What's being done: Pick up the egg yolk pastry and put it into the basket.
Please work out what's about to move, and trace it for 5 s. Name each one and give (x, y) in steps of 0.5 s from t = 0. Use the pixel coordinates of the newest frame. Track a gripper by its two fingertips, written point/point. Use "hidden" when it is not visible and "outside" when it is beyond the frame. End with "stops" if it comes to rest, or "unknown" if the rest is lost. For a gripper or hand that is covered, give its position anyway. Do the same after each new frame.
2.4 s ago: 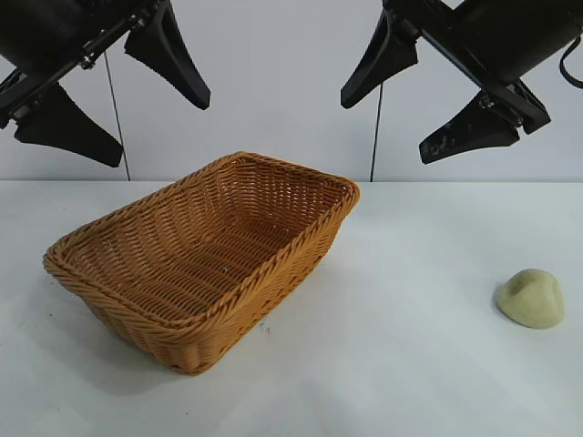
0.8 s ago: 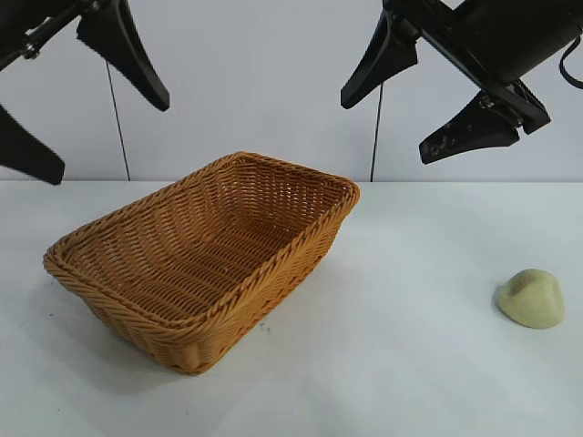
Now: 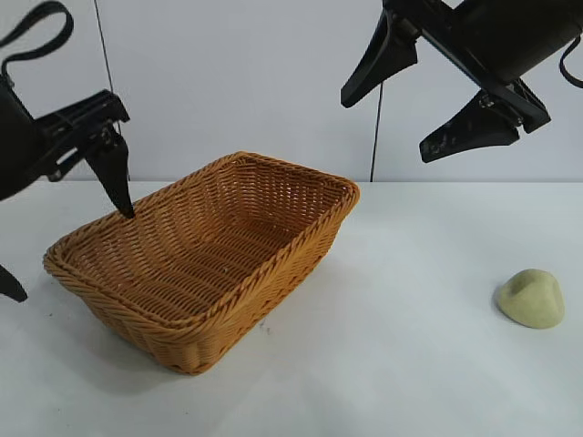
wicker basket: (201, 260) (208, 261) (222, 262) (238, 267) (252, 235) (279, 243) (286, 273) (287, 281) stops
left gripper: (25, 300)/(131, 217) (69, 328)/(143, 262) (98, 327)/(131, 283) (118, 328)/(128, 297) (111, 266)/(131, 256) (124, 226)/(150, 236) (134, 251)/(161, 263) (135, 267)/(165, 277) (112, 277)/(196, 255) (93, 169)/(178, 157) (22, 128)/(83, 120)

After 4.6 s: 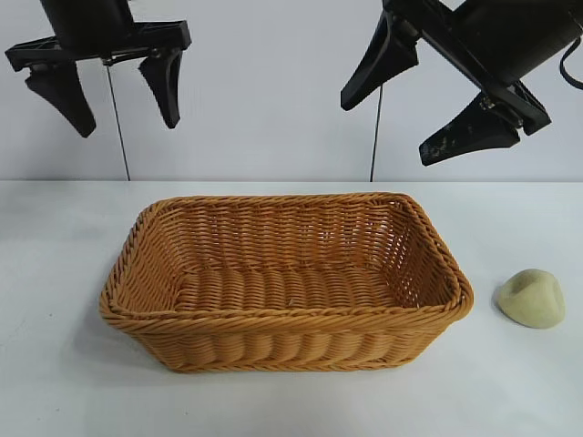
pale yellow egg yolk pastry: (530, 299) (530, 299) (530, 299) (530, 299) (530, 299) (530, 299) (530, 299) (530, 299) (531, 298) (538, 286) (528, 225)
left gripper: (87, 137)/(172, 127) (0, 127)/(52, 119) (0, 166)/(1, 157) outside outside outside outside outside outside outside outside
right gripper: (344, 107)/(424, 162) (344, 107)/(424, 162) (344, 107)/(424, 162) (344, 108)/(424, 163) (344, 108)/(424, 163) (417, 131)/(500, 164) (489, 153)/(577, 166) (506, 222)/(581, 227) (502, 287)/(579, 292) (517, 292)/(567, 290) (508, 232)/(556, 219)

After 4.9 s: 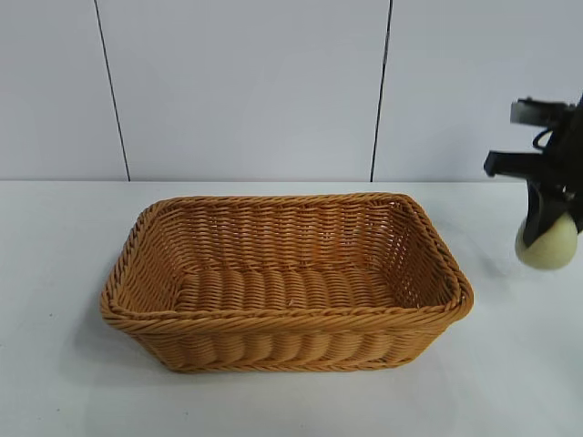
pale yellow egg yolk pastry: (546, 239) (471, 179) (373, 137) (290, 223) (280, 278) (281, 284) stops
right gripper: (527, 247)/(574, 235) (450, 187)/(499, 170) (352, 146)/(401, 125) (274, 232)/(312, 213) (244, 271)/(315, 263) (302, 207)/(382, 199) (399, 141)/(481, 135) (491, 135)/(567, 133) (542, 145)/(581, 145) outside outside

